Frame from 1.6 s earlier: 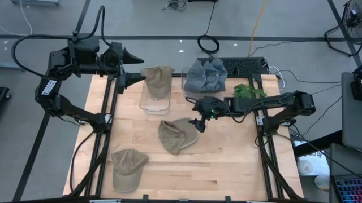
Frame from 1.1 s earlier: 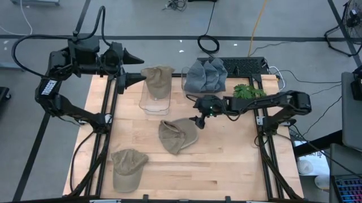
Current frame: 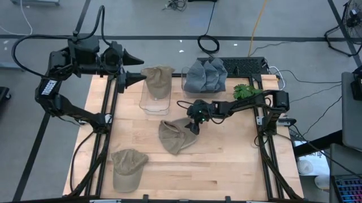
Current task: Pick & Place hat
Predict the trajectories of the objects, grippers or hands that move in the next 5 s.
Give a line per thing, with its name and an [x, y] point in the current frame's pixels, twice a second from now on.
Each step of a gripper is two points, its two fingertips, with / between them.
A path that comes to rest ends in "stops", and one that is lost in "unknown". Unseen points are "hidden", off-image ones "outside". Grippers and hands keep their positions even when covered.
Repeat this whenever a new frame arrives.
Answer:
khaki baseball cap: [178, 135] [180, 128] [182, 120] [181, 111] [179, 102] [178, 94] [178, 89] [181, 85] [185, 82] [189, 79] [190, 78]
robot's left gripper: [144, 63]/[147, 76] [144, 68]/[145, 81] [142, 70]/[145, 82] [142, 68]/[146, 79] [142, 68]/[146, 79] [142, 69]/[146, 77] [140, 70]/[146, 72] [141, 77]/[146, 69] [143, 77]/[148, 66] [160, 85]/[167, 76] [162, 85]/[169, 76]
robot's right gripper: [184, 127]/[186, 120] [185, 124]/[186, 123] [194, 116]/[194, 116] [197, 103]/[197, 103] [196, 95]/[196, 95] [196, 93]/[196, 93] [197, 86]/[197, 86] [201, 80]/[201, 80] [201, 86]/[201, 86] [203, 82]/[203, 82] [207, 78]/[207, 78]

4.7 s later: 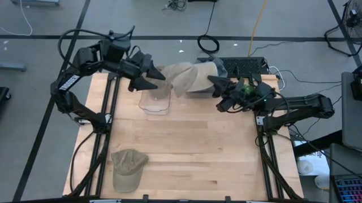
khaki baseball cap: [190, 78] [190, 78] [190, 78] [192, 75] [196, 68] [201, 59] [204, 55] [204, 54] [202, 54] [188, 57] [172, 60]
robot's left gripper: [158, 88]/[166, 79] [165, 89]/[173, 81] [167, 88]/[174, 81] [170, 85]/[170, 85] [171, 80]/[172, 79] [176, 65]/[178, 61] [181, 64]/[184, 57] [187, 59]/[189, 54] [188, 57]/[188, 56] [172, 42]/[172, 42] [160, 44]/[160, 44]
robot's right gripper: [207, 77]/[207, 77] [207, 78]/[207, 78] [207, 77]/[207, 77] [211, 74]/[212, 74] [213, 73]/[213, 73] [223, 60]/[223, 60] [226, 58]/[226, 58] [226, 58]/[226, 58] [226, 58]/[226, 58] [211, 71]/[212, 71] [199, 96]/[201, 90]

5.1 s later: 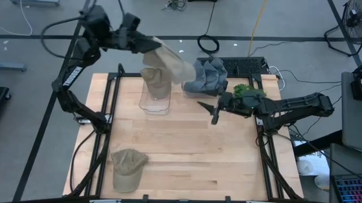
khaki baseball cap: [169, 61] [156, 66] [145, 67] [140, 84] [137, 87] [143, 86] [152, 87] [155, 90] [155, 93] stops
robot's left gripper: [162, 46]/[161, 46] [148, 46]/[148, 47] [133, 43]/[133, 44] [135, 68]/[134, 69] [130, 74]/[130, 74] [138, 80]/[138, 81] [141, 70]/[141, 72] [146, 72]/[146, 73] [150, 75]/[150, 76] [152, 82]/[151, 82] [154, 74]/[153, 78]
robot's right gripper: [198, 99]/[201, 91] [197, 108]/[199, 97] [199, 103]/[199, 94] stops

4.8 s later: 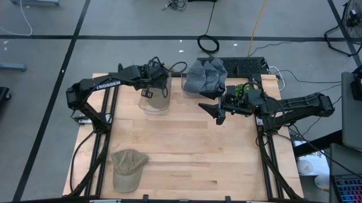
robot's left gripper: [155, 78]/[155, 79] [153, 73]/[153, 82] [150, 70]/[153, 84] [141, 75]/[147, 87] [130, 89]/[133, 100] [117, 106]/[115, 116] [115, 114]/[114, 122] [127, 127]/[132, 135] [126, 145]/[135, 155] [128, 152]/[138, 163] [128, 162]/[136, 175]
robot's right gripper: [198, 104]/[199, 93] [198, 104]/[199, 93] [198, 104]/[199, 93] [198, 104]/[199, 93] [198, 104]/[199, 93] [198, 104]/[199, 93] [198, 105]/[199, 94] [199, 112]/[199, 100] [200, 118]/[199, 105] [200, 121]/[199, 108] [200, 121]/[199, 108]

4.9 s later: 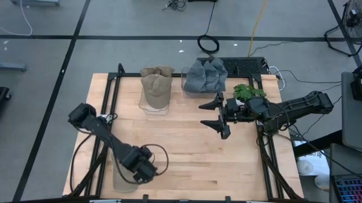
khaki baseball cap: [128, 169] [128, 169] [129, 170] [128, 169] [136, 152] [146, 127] [155, 104] [164, 84] [173, 76] [182, 77] [182, 78]
robot's left gripper: [127, 160]/[136, 172] [126, 163]/[132, 175] [127, 167]/[132, 179] [130, 173]/[131, 174] [134, 158]/[134, 158] [146, 137]/[146, 137] [153, 107]/[153, 107] [167, 90]/[167, 90] [176, 79]/[176, 79] [185, 80]/[185, 80] [185, 82]/[185, 82]
robot's right gripper: [200, 121]/[199, 108] [200, 121]/[199, 108] [201, 121]/[199, 108] [201, 121]/[199, 107] [201, 120]/[199, 108] [201, 120]/[199, 108] [201, 100]/[204, 93] [195, 96]/[199, 90] [191, 96]/[192, 87] [192, 101]/[191, 93] [191, 95]/[191, 95]

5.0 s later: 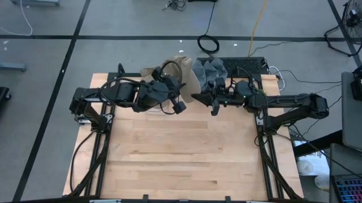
khaki baseball cap: [182, 78] [191, 82] [196, 97] [195, 104] [195, 107] [195, 107] [195, 107] [176, 108] [144, 103] [138, 92] [136, 92]
robot's left gripper: [185, 82]/[185, 82] [178, 87]/[182, 94] [170, 87]/[174, 101] [165, 89]/[167, 104] [172, 94]/[172, 110] [178, 100]/[179, 112] [178, 109]/[178, 110] [172, 108]/[172, 109] [144, 98]/[144, 99] [134, 90]/[134, 91] [138, 81]/[138, 82]
robot's right gripper: [191, 95]/[191, 95] [201, 99]/[201, 99] [214, 109]/[214, 109] [215, 117]/[215, 117] [215, 118]/[215, 118] [215, 118]/[215, 118] [215, 118]/[215, 118] [216, 116]/[214, 114] [215, 103]/[214, 95] [229, 76]/[231, 67] [218, 74]/[223, 66]

